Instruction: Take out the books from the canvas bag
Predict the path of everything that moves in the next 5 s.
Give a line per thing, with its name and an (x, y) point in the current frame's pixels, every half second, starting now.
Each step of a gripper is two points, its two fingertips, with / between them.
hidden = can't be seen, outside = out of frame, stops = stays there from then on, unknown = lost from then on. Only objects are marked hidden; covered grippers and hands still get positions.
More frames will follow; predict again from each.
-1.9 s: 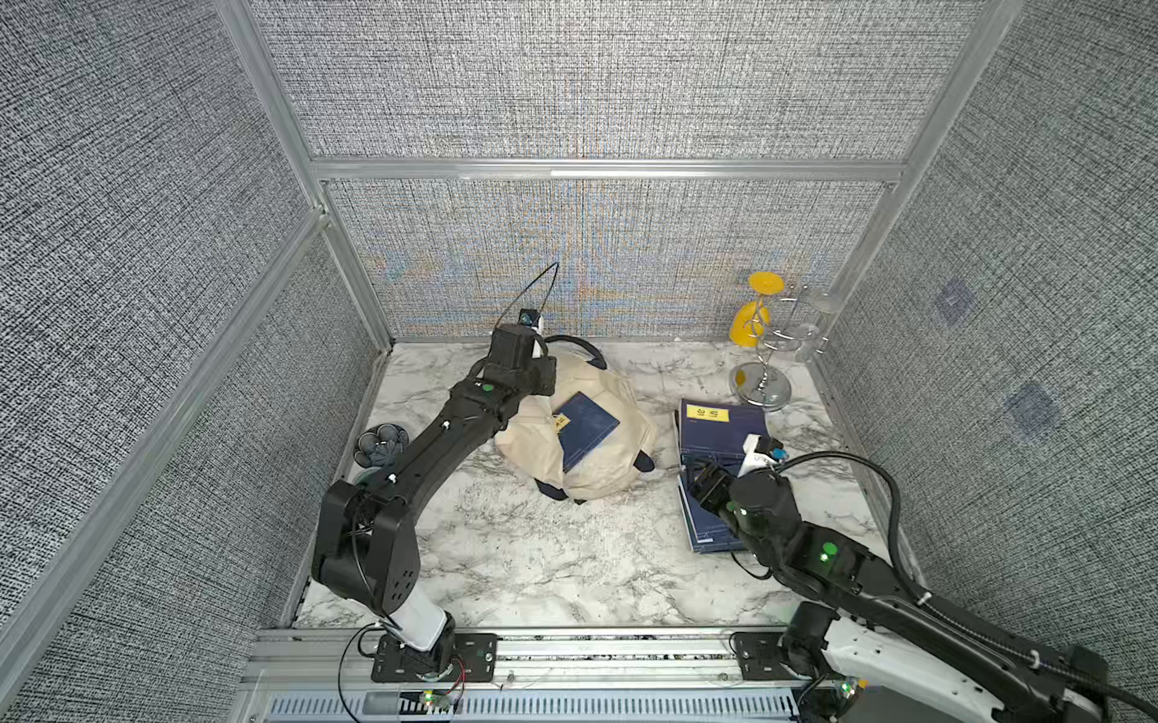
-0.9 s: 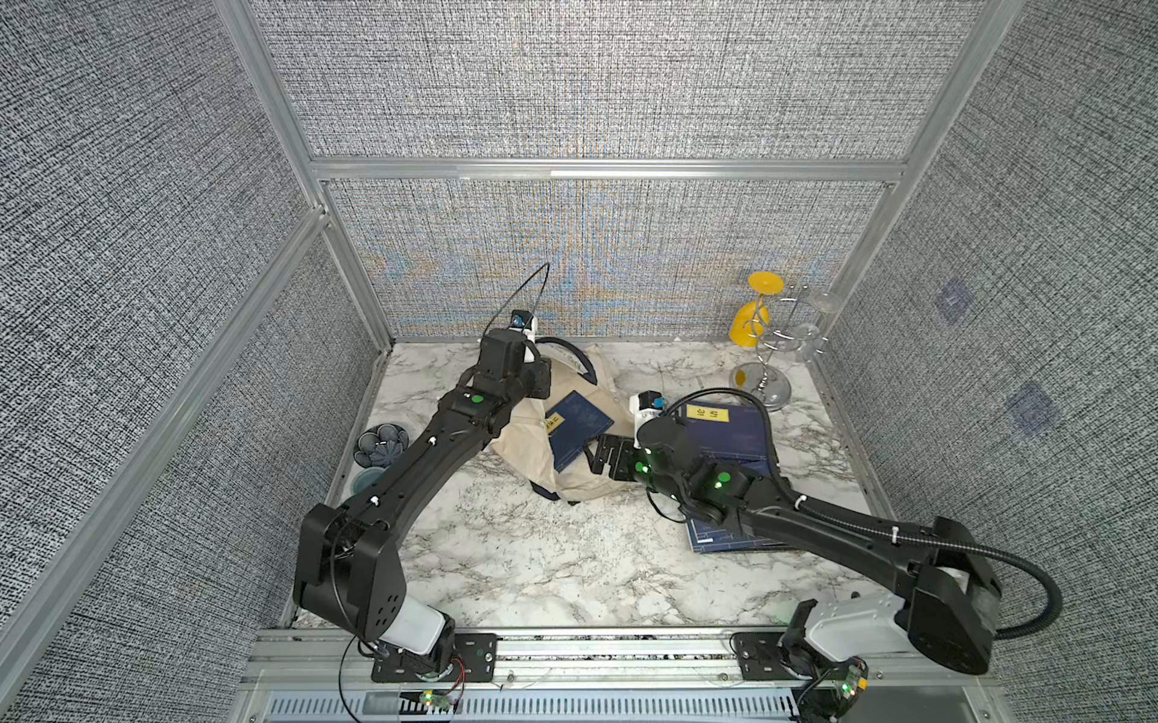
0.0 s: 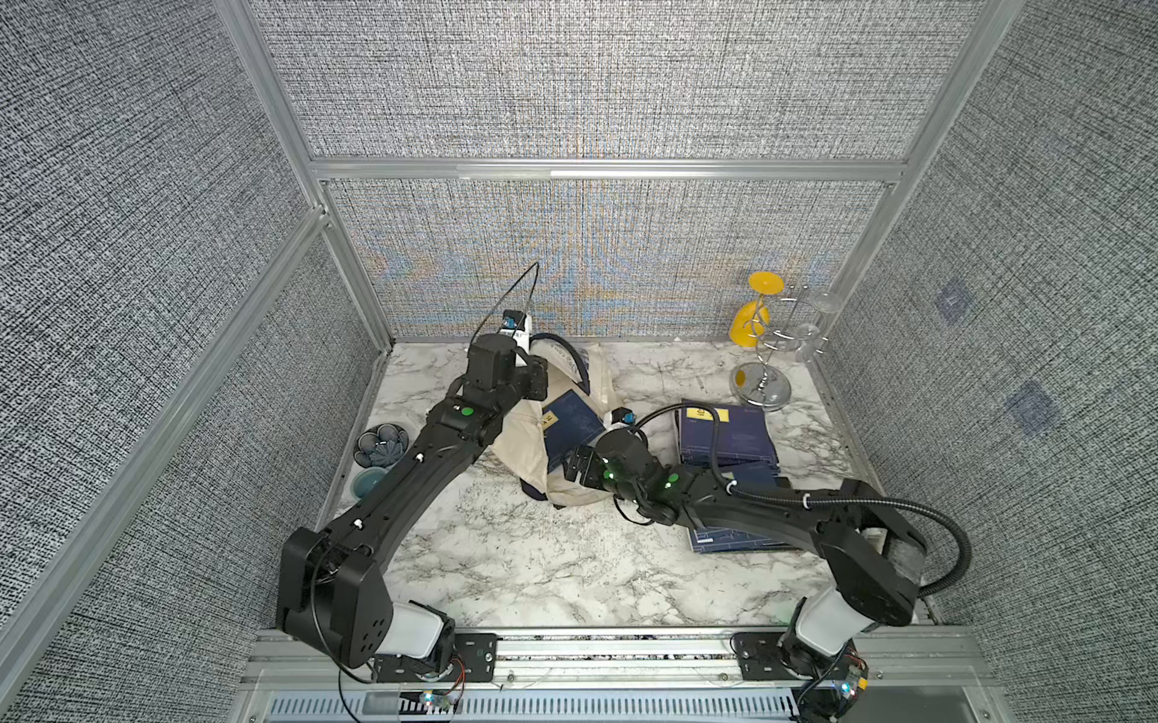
blue book with yellow label: (572, 427) (566, 427) (569, 427) (572, 430) (574, 429) (577, 422) (580, 418) (583, 415) stops
robot's left gripper: (538, 359)/(539, 359) (542, 356)/(543, 356) (548, 354)/(549, 354) (547, 355)/(548, 355) (551, 357)/(552, 357) (558, 359)/(560, 359) (572, 362)/(573, 362) (578, 363)/(580, 363) (587, 368)/(588, 368) stops
robot's right gripper: (562, 455)/(599, 465) (563, 463)/(594, 478) (567, 467)/(593, 483) (540, 484)/(573, 489) (547, 473)/(580, 480) (566, 457)/(596, 470) (569, 439)/(590, 453) (567, 434)/(585, 447) (564, 421)/(577, 431) (572, 417)/(581, 425) (574, 420)/(583, 428)

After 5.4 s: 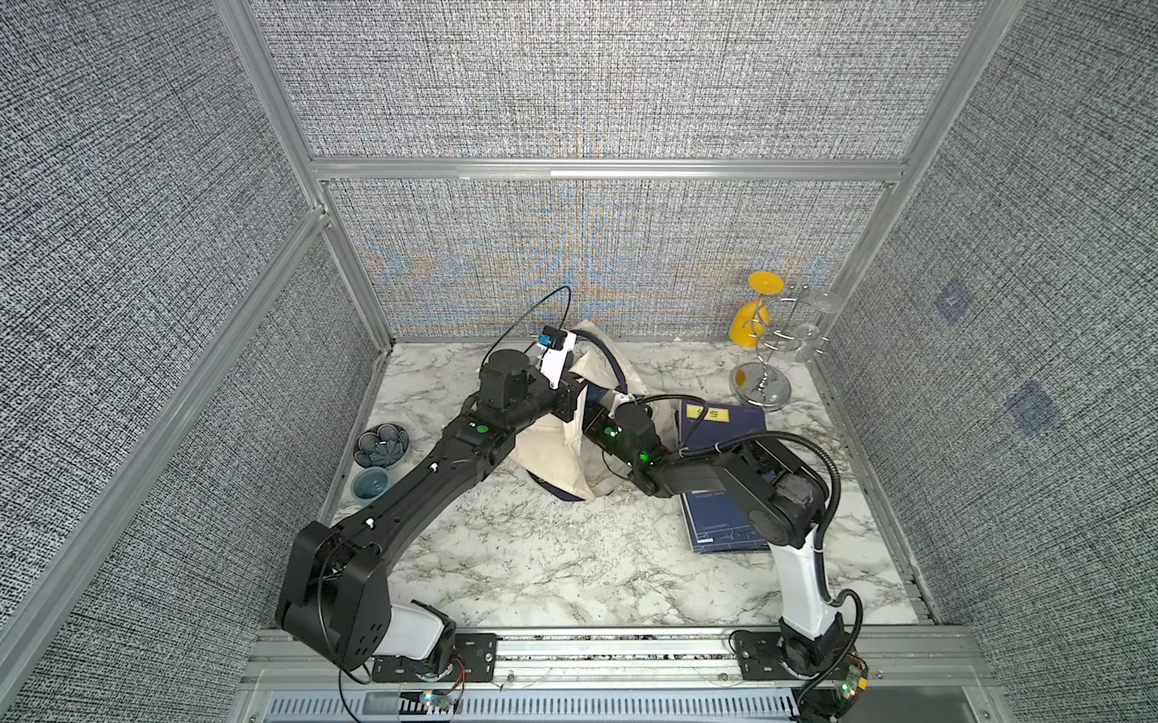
blue book with yellow label: (592, 412) (589, 416) (587, 420) (587, 424) (592, 427) (607, 425) (646, 414) (699, 410) (732, 419) (735, 426) (731, 431)
robot's left gripper: (590, 374)/(591, 375) (579, 370)/(580, 371) (567, 367)/(568, 367) (560, 367)/(562, 367) (558, 367)/(559, 367) (554, 366)/(555, 366) stops
robot's right gripper: (570, 404)/(576, 409) (577, 412)/(579, 413) (583, 422)/(585, 422) (582, 417)/(585, 417) (592, 425)/(594, 425) (611, 426)/(613, 425) (655, 412)/(657, 412) (707, 413)/(710, 414) (742, 424)/(743, 426) (749, 433)/(750, 436) (739, 435)/(739, 438)

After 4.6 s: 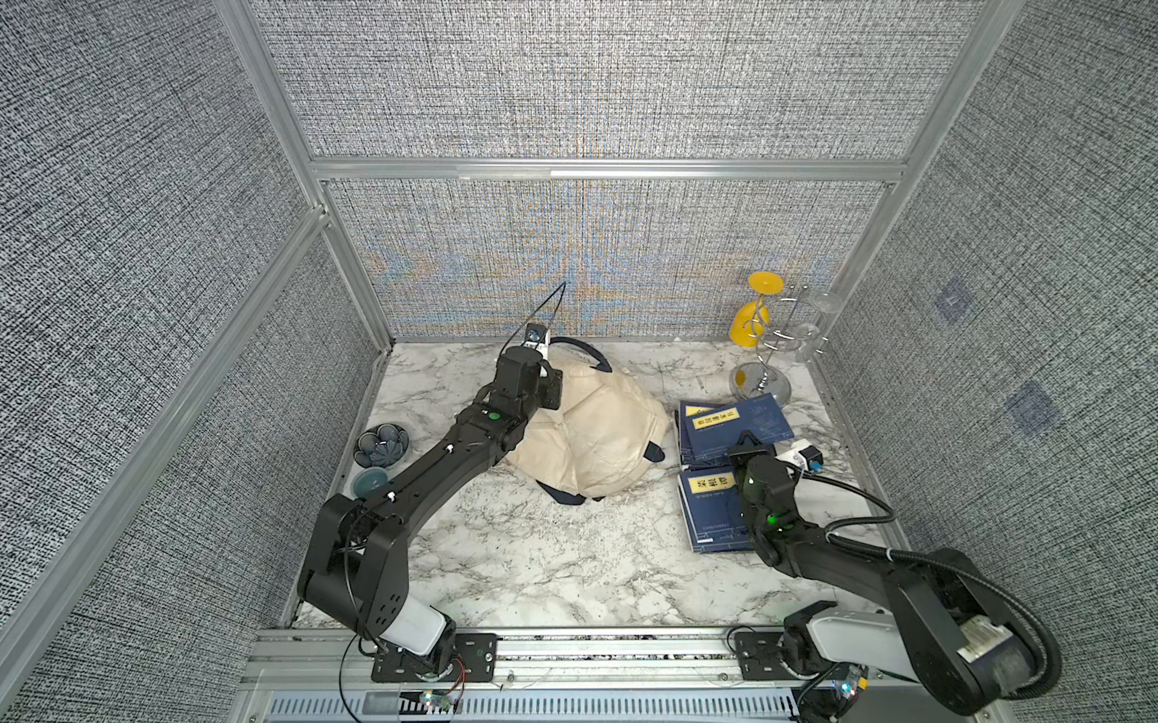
robot's right gripper: (745, 433)/(746, 435) (736, 437)/(736, 439) (735, 428)/(735, 446) (730, 430)/(731, 449) (732, 428)/(733, 453) (731, 411)/(745, 449) (672, 411)/(698, 438) (622, 439)/(654, 456) (607, 473)/(638, 492) (599, 471)/(624, 491) (597, 460)/(616, 478)

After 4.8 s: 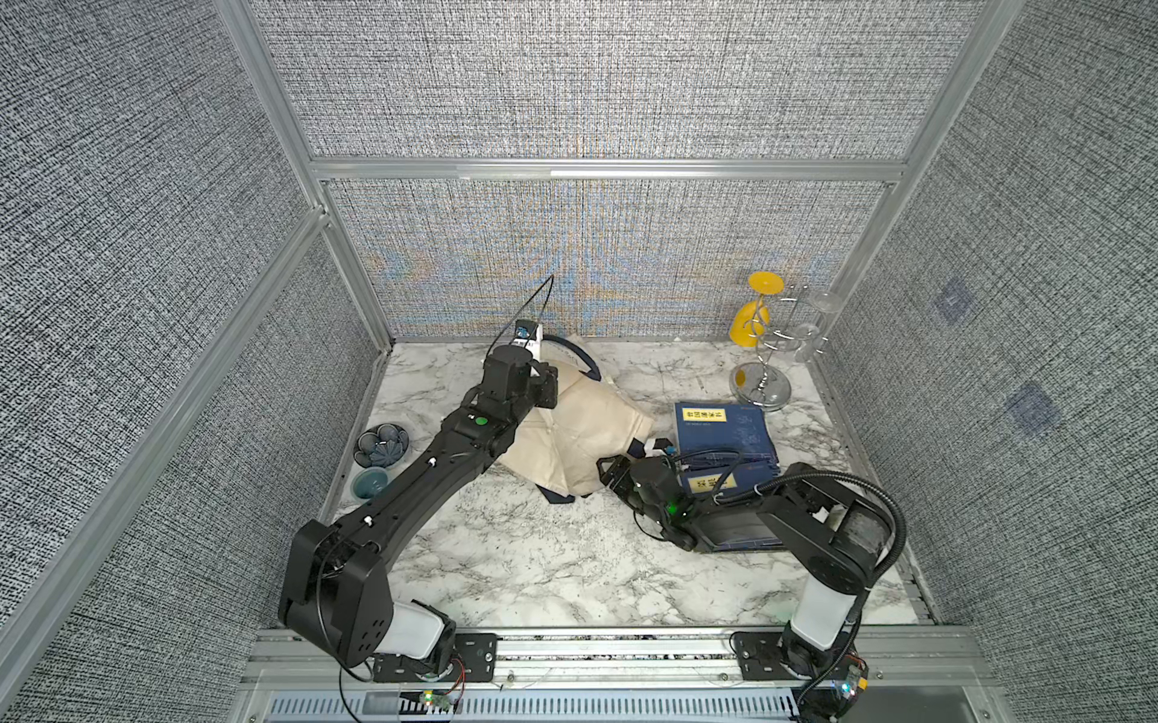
cream canvas bag: (572, 423) (566, 416) (559, 403) (558, 399) (557, 398) (557, 398) (560, 407) (562, 424) (560, 426) (559, 411) (559, 399)
robot's left gripper: (545, 365)/(546, 365) (538, 358)/(539, 359) (530, 348)/(532, 348) (529, 344)/(530, 344) (530, 344)/(532, 345) (532, 345)/(534, 345) (534, 347)/(536, 348) (511, 342)/(546, 343) (466, 340)/(510, 335) (428, 407)/(478, 403) (422, 416)/(473, 413)
robot's right gripper: (599, 462)/(619, 480) (595, 461)/(614, 479) (587, 465)/(607, 481) (581, 451)/(599, 465) (575, 446)/(585, 453) (577, 444)/(578, 444) (583, 441)/(584, 442) (586, 438)/(586, 438) (583, 427)/(584, 427) (580, 411)/(580, 412) (578, 403)/(578, 403)

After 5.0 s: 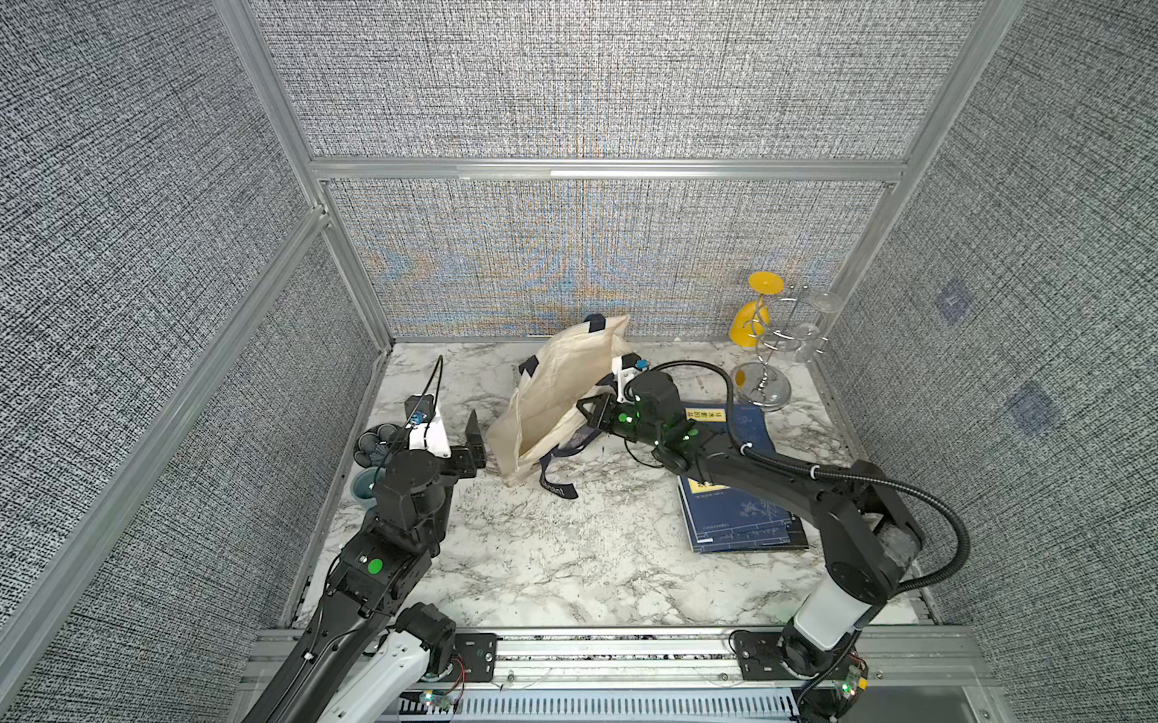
robot's left gripper: (422, 416)/(473, 413) (422, 416)/(473, 414) (424, 416)/(474, 414) (418, 418)/(478, 413) (401, 428)/(459, 416) (379, 435)/(432, 416) (372, 442)/(420, 423) (382, 440)/(428, 423) (397, 439)/(442, 426) (423, 434)/(468, 429) (423, 437)/(468, 434)
robot's right gripper: (578, 403)/(578, 403) (585, 395)/(590, 398) (583, 388)/(600, 394) (597, 378)/(636, 369) (659, 395)/(709, 384) (725, 419)/(775, 418) (734, 436)/(781, 437) stops

